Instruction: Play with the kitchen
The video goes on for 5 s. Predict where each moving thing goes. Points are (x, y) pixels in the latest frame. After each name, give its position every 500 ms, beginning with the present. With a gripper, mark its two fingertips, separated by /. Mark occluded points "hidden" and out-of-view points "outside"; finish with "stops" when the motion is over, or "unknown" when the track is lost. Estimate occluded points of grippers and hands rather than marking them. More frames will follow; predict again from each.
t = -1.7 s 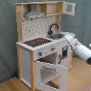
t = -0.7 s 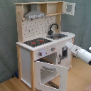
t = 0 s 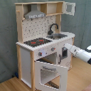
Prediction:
gripper: (65, 45)/(69, 48) (63, 46)/(67, 50) (61, 47)/(65, 50) (58, 46)/(62, 50) (56, 46)/(59, 51) (55, 47)/(58, 52) (52, 46)/(55, 52) (51, 47)/(54, 52) (53, 49)/(53, 49) stops

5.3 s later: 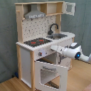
gripper: (53, 49)/(53, 49) (53, 49)/(53, 49) (53, 49)/(53, 49) (53, 49)/(53, 49) (53, 49)/(53, 49) (53, 49)/(53, 49) (50, 51)/(55, 47) (50, 50)/(55, 48) (50, 49)/(55, 49) (51, 49)/(56, 49) (52, 50)/(58, 49)

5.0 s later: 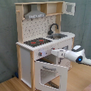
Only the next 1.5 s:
gripper: (52, 50)/(58, 49) (54, 50)/(60, 50) (56, 51)/(62, 50) (58, 52)/(64, 52)

